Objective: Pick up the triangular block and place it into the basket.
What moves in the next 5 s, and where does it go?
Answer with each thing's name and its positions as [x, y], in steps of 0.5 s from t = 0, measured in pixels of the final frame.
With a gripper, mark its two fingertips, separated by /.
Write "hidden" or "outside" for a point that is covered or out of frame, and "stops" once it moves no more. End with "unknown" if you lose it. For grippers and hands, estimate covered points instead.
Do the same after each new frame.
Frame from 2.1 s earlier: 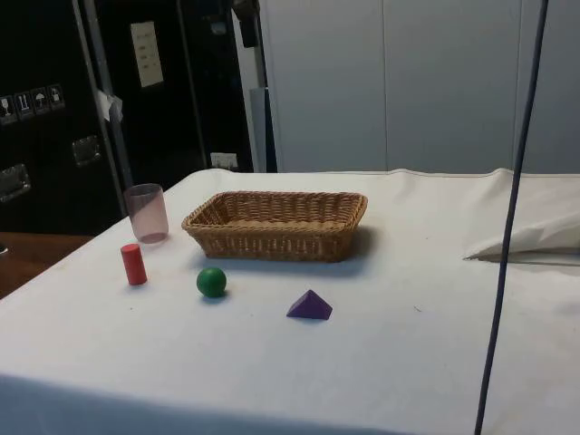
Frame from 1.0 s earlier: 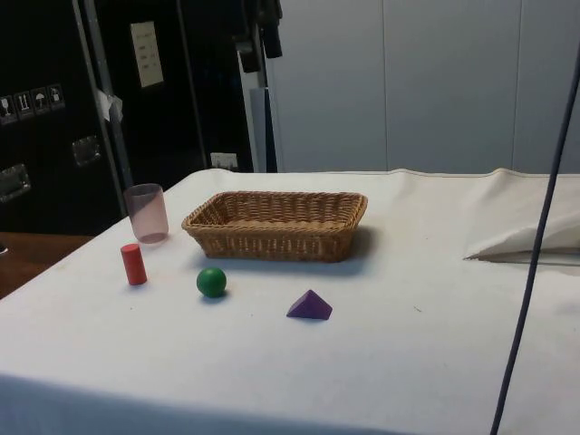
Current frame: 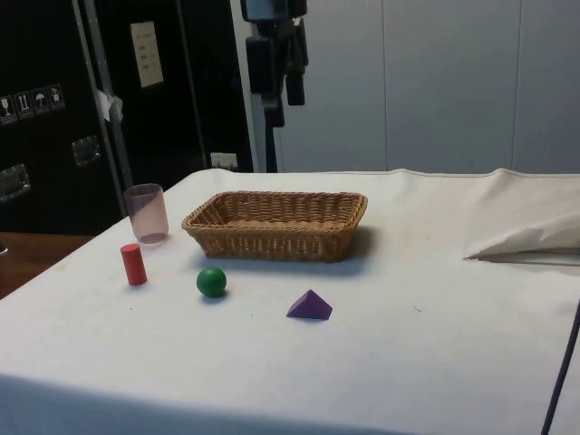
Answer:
purple triangular block: [310, 306] [310, 306] [310, 306] [310, 306] [310, 306] [310, 306] [310, 306] [310, 306] [310, 306] [308, 305] [302, 297]
black robot gripper: [275, 125]/[296, 104] [294, 150]/[314, 127] [296, 191]/[316, 165] [294, 241]/[316, 210] [295, 262]/[318, 231] [296, 283]/[320, 252] [297, 304]/[322, 273] [295, 310]/[319, 278] [296, 317]/[319, 285] [300, 317]/[317, 294] [300, 302]/[308, 291]

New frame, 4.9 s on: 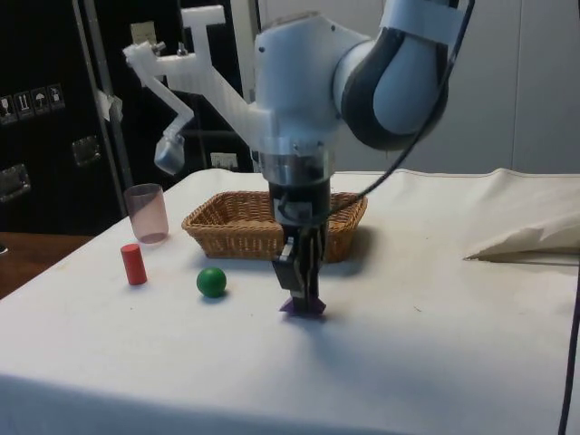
purple triangular block: [304, 303] [295, 273] [283, 241] [270, 216] [266, 193] [268, 182] [272, 188] [270, 202] [271, 213] [269, 223] [267, 227]
black robot gripper: [302, 308]/[310, 297] [293, 277]/[302, 268] [279, 246]/[289, 237] [267, 220]/[277, 212] [263, 198]/[273, 189] [266, 186]/[275, 178] [270, 191]/[278, 184] [269, 206]/[277, 198] [269, 217]/[277, 208] [264, 222]/[281, 203] [254, 209]/[277, 184]

